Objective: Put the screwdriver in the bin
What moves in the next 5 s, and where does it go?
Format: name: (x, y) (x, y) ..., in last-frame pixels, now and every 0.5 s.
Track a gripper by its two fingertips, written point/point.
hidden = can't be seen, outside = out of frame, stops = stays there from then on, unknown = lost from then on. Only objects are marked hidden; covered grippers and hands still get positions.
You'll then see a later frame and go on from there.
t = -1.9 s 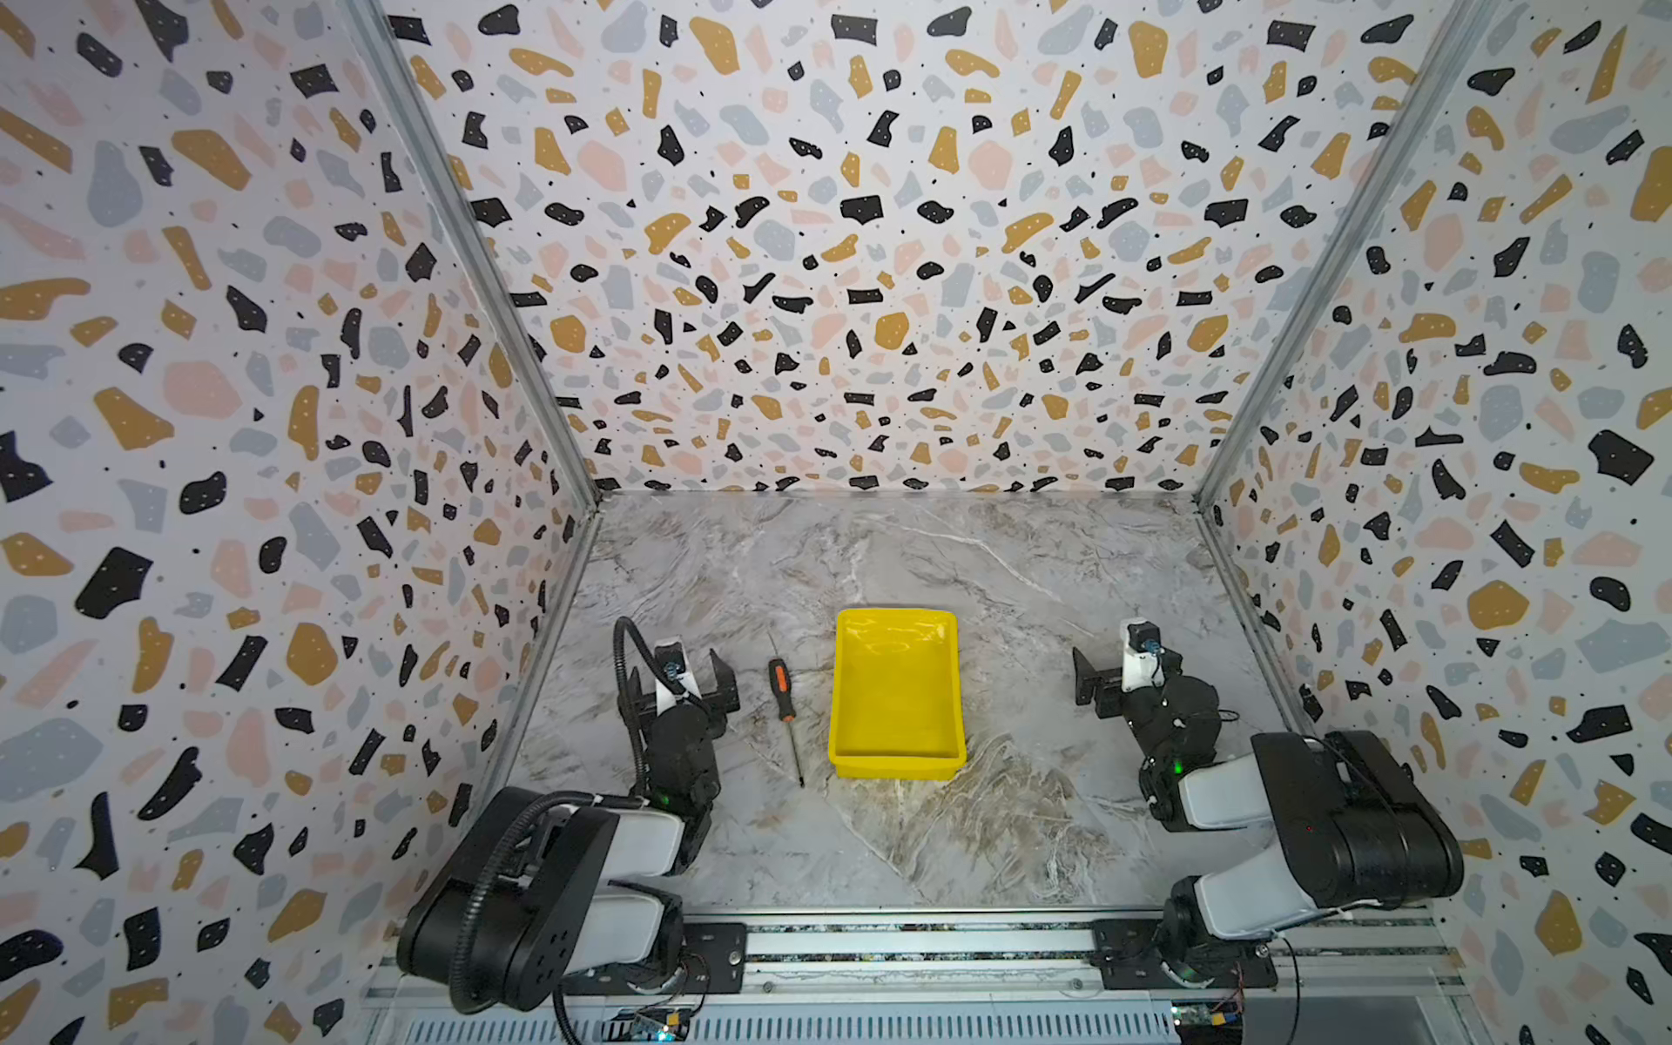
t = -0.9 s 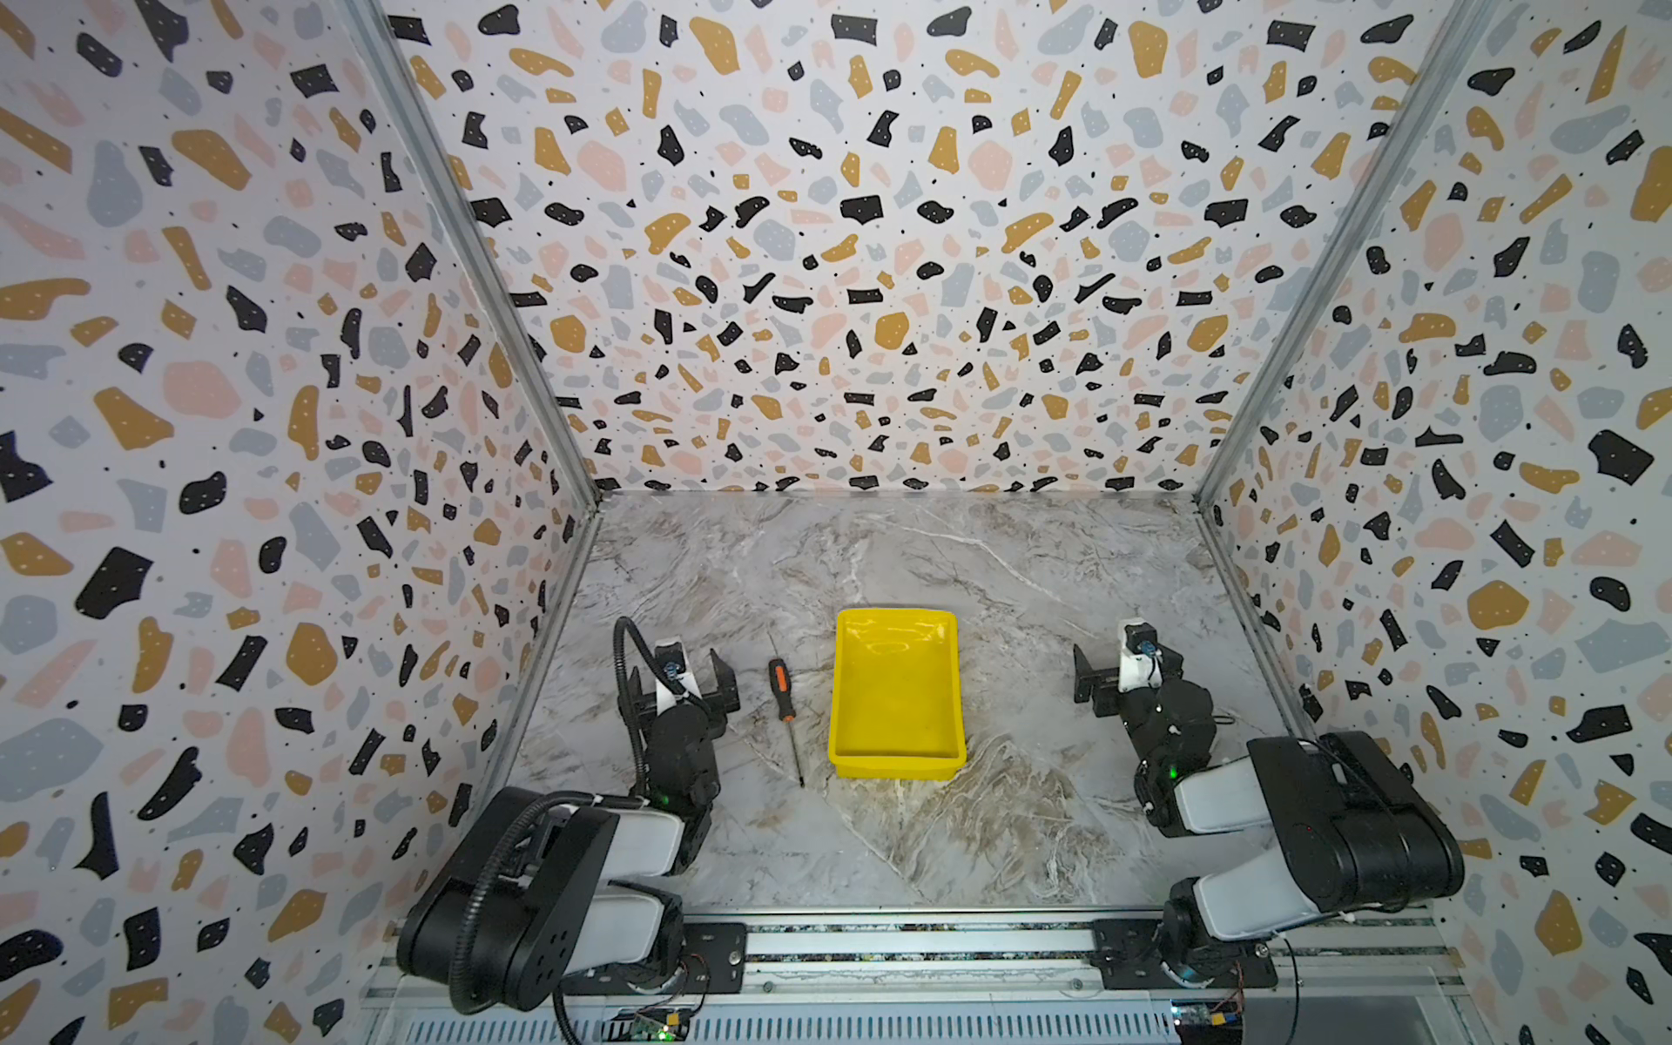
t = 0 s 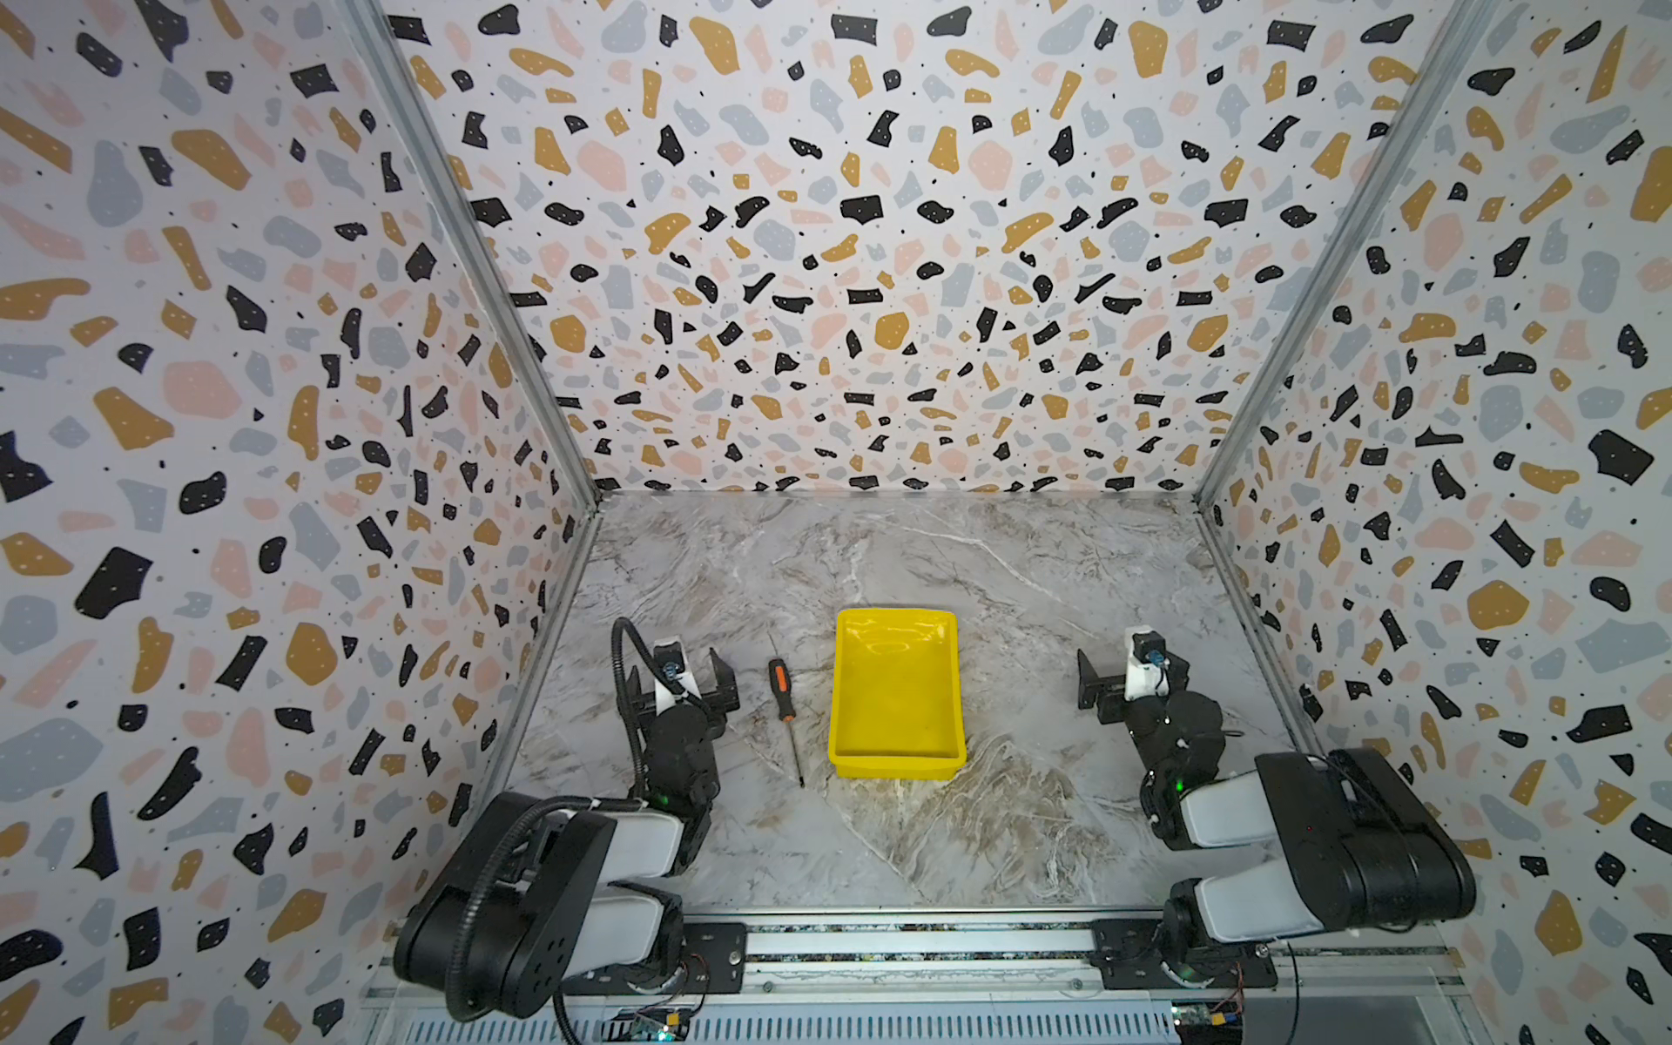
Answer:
left gripper: (635, 664)/(713, 651) (645, 590)/(734, 585) (658, 684)/(724, 682) (628, 687)/(693, 678) (649, 682)/(707, 673) (741, 679)/(793, 687) (766, 677)/(813, 684) (778, 677)/(822, 684) (781, 682)/(818, 687) (776, 679)/(798, 685) (768, 653)/(789, 656)
right gripper: (1079, 651)/(1155, 645) (1155, 590)/(1236, 593) (1092, 690)/(1157, 682) (1083, 683)/(1138, 680) (1067, 665)/(1117, 666) (1061, 658)/(1108, 658) stops

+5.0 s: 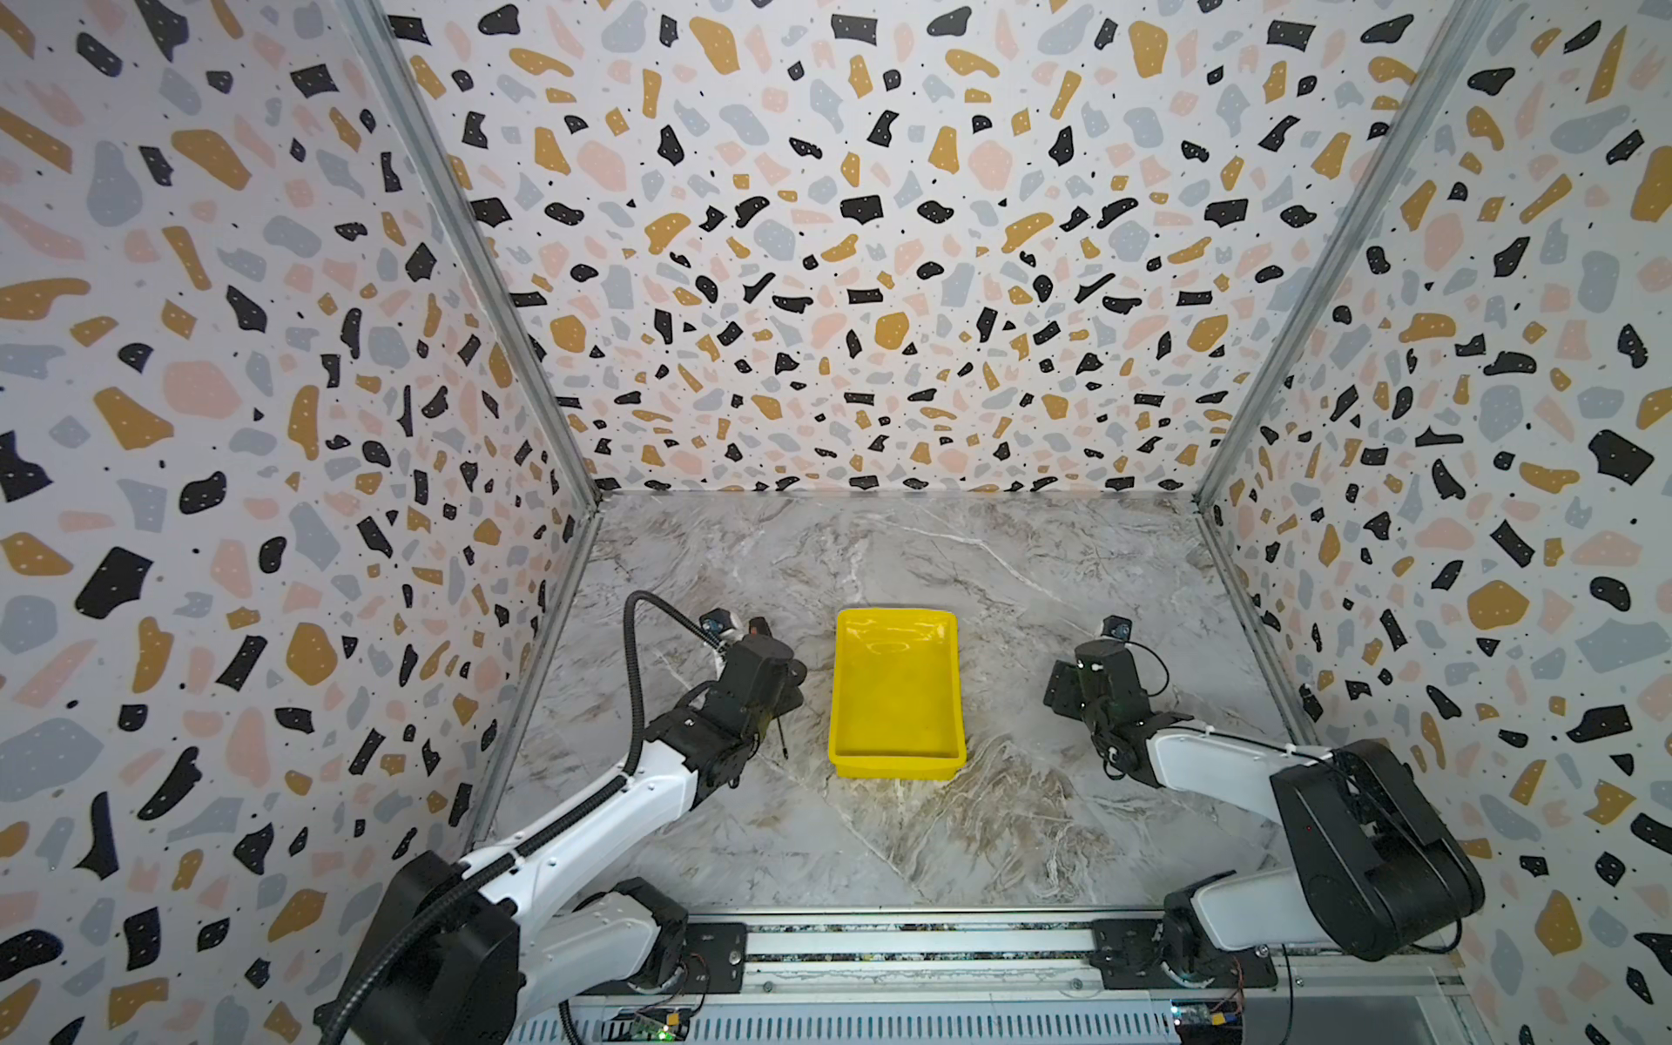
screwdriver with orange and black handle: (771, 682) (843, 684) (884, 667) (880, 671) (882, 691) stops
left gripper: (763, 653)/(784, 656) (836, 659)/(857, 659) (873, 643)/(893, 643) (867, 650)/(890, 650) (861, 659)/(907, 666) (849, 638)/(899, 642) (757, 714)/(827, 714) (730, 736)/(808, 736) (727, 735)/(807, 735) (722, 725)/(804, 723) (713, 701)/(797, 696)
right gripper: (1053, 664)/(1100, 661) (1051, 664)/(1098, 661) (1050, 664)/(1097, 661) (1048, 666)/(1095, 661) (1043, 666)/(1088, 661) (1042, 666)/(1087, 661) (1038, 668)/(1083, 663) (1016, 619)/(1065, 616) (1056, 633)/(1117, 629) (1090, 651)/(1161, 646) (1091, 646)/(1163, 642)

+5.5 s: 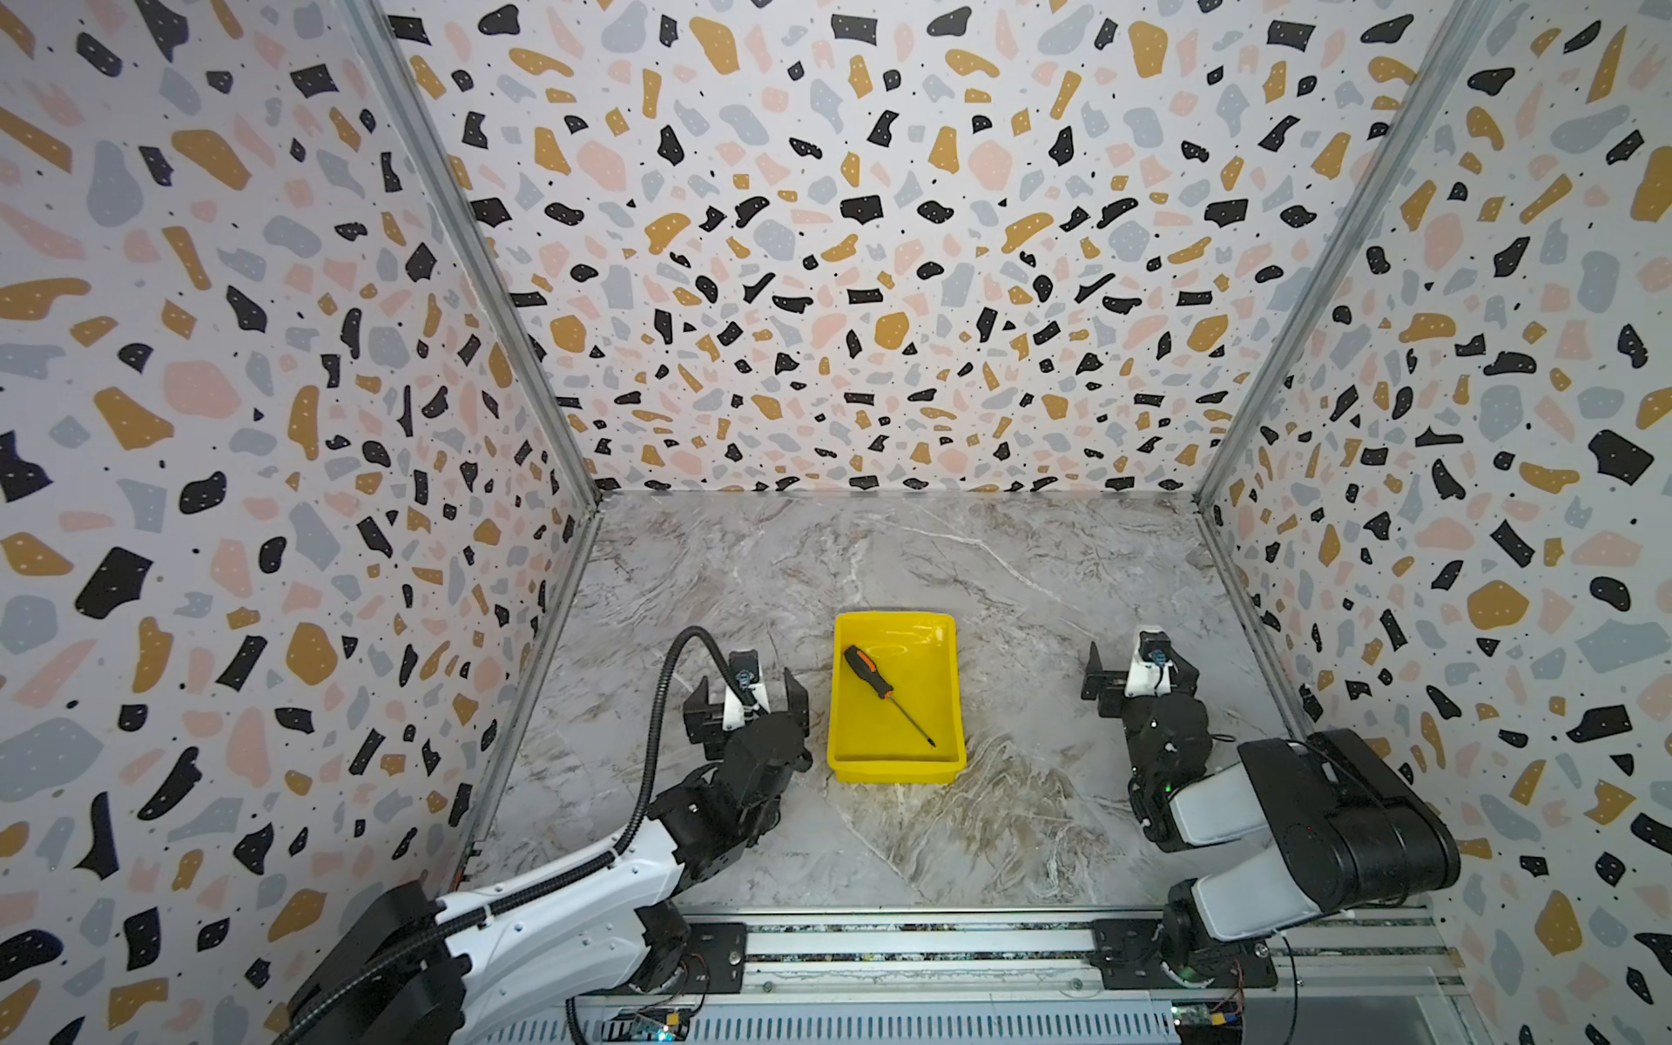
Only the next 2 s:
left gripper: (703, 677)/(789, 669) (649, 675)/(729, 661) (629, 668)/(707, 654) stops

